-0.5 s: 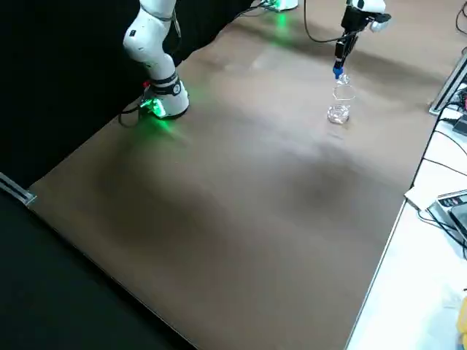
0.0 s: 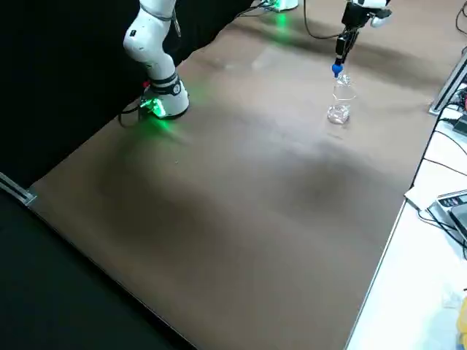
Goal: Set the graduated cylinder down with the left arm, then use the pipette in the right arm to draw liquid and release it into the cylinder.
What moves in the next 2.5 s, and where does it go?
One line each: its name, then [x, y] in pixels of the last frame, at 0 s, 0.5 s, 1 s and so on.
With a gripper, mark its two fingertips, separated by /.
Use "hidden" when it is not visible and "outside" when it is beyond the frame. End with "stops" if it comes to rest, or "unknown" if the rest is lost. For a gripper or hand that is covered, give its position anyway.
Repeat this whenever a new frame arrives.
black robot gripper: [337, 66]/[341, 63] [333, 57]/[338, 53] [329, 49]/[336, 43] [324, 41]/[332, 33] [305, 41]/[313, 31] [289, 41]/[298, 30]

